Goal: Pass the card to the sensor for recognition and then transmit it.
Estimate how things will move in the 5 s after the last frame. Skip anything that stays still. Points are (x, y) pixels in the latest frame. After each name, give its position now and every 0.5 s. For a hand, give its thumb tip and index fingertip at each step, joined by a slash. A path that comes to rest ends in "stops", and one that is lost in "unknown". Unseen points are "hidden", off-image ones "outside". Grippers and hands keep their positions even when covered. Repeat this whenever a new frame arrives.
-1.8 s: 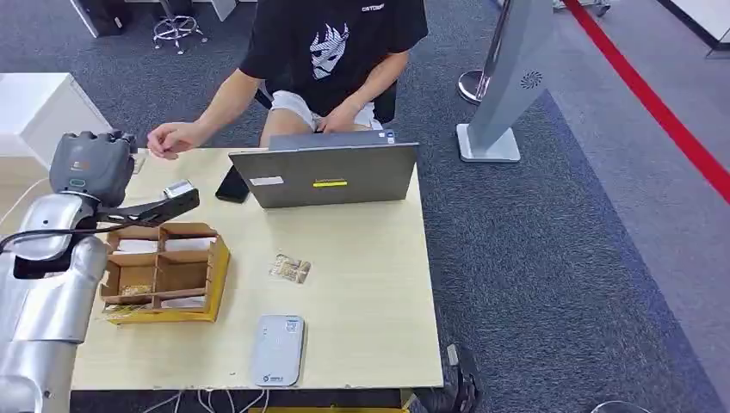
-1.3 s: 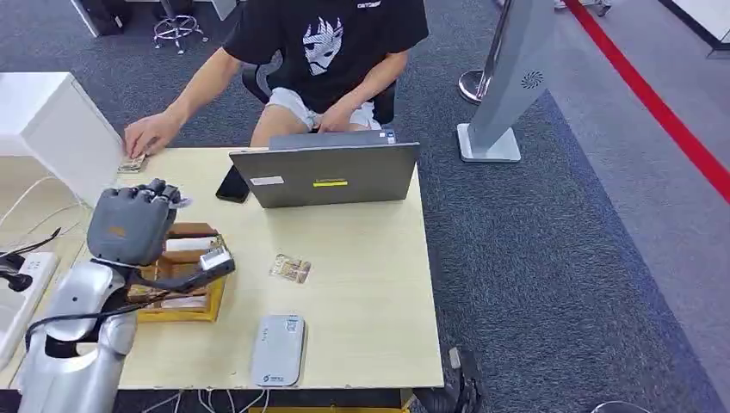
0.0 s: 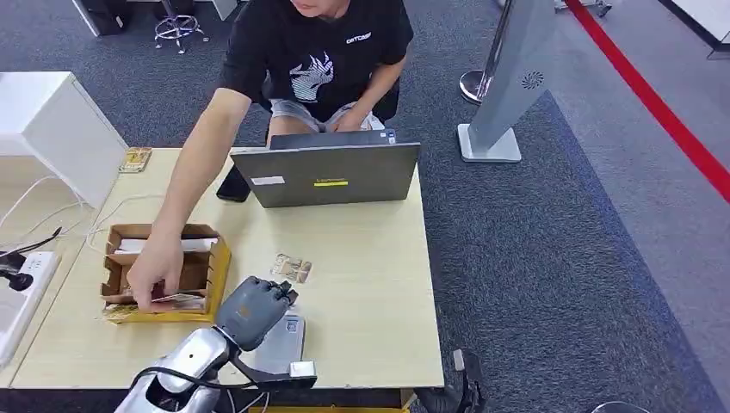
yellow printed card: hidden hidden hidden hidden hidden hidden hidden hidden hidden (131, 154) (171, 301)
robot hand: (286, 308)/(295, 294) (286, 312)/(295, 299) (285, 316)/(294, 303) (284, 319)/(293, 307) (260, 276)/(268, 262) (238, 240)/(247, 223) (223, 234)/(237, 209) (208, 229)/(228, 196) (194, 231)/(219, 190) (182, 261)/(214, 213) (167, 274)/(200, 217)
human hand on the left: (169, 296)/(146, 307) (159, 244)/(141, 255) (148, 192)/(135, 203) (138, 140)/(130, 151) (142, 222)/(128, 232) (146, 278)/(125, 287) (143, 232)/(125, 240) (141, 185)/(125, 192) (137, 148)/(125, 152) (129, 144)/(120, 143) (162, 297)/(144, 303)
human hand on the right: (334, 128)/(340, 136) (334, 128)/(340, 136) (334, 128)/(340, 136) (334, 128)/(340, 136) (337, 128)/(342, 136) (334, 127)/(339, 135) (312, 116)/(311, 125) (289, 105)/(283, 114) (284, 99)/(276, 110) (348, 115)/(357, 129) (348, 127)/(354, 136)

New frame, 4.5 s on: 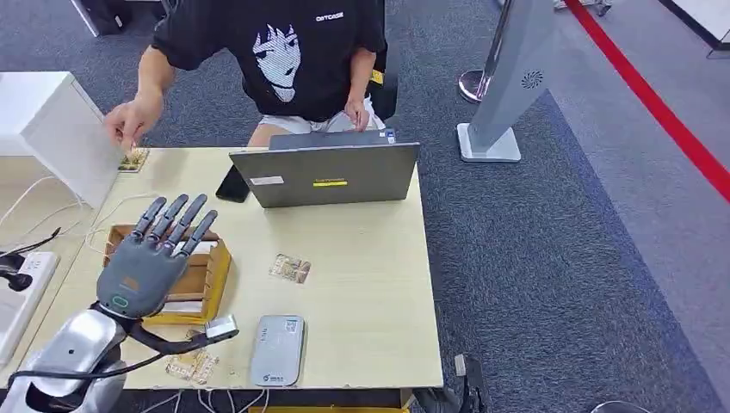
yellow printed card: (131, 154) (171, 301) (178, 306) (178, 306) (178, 306) (178, 306) (178, 306) (178, 306) (178, 306) (178, 306) (164, 247)
robot hand: (182, 261)/(214, 213) (167, 274)/(200, 217) (160, 281)/(194, 221) (163, 291)/(197, 233) (165, 302)/(201, 245) (158, 321)/(188, 261) (154, 334)/(177, 273) (165, 331)/(188, 271) (173, 323)/(192, 278) (172, 317)/(181, 298) (155, 263)/(162, 248)
human hand on the left: (129, 144)/(120, 143) (162, 297)/(144, 303) (167, 300)/(153, 311) (215, 220)/(204, 230) (263, 139)/(255, 149) (294, 102)/(290, 113) (309, 96)/(307, 111) (308, 96)/(307, 114) (305, 95)/(304, 115) (305, 95)/(303, 115) (253, 102)/(244, 126)
human hand on the right: (348, 115)/(357, 129) (348, 127)/(354, 136) (348, 128)/(354, 136) (335, 120)/(336, 129) (321, 113)/(317, 122) (310, 98)/(310, 114) (304, 88)/(312, 109) (303, 92)/(313, 111) (300, 92)/(309, 112) (299, 93)/(308, 112) (310, 102)/(317, 120)

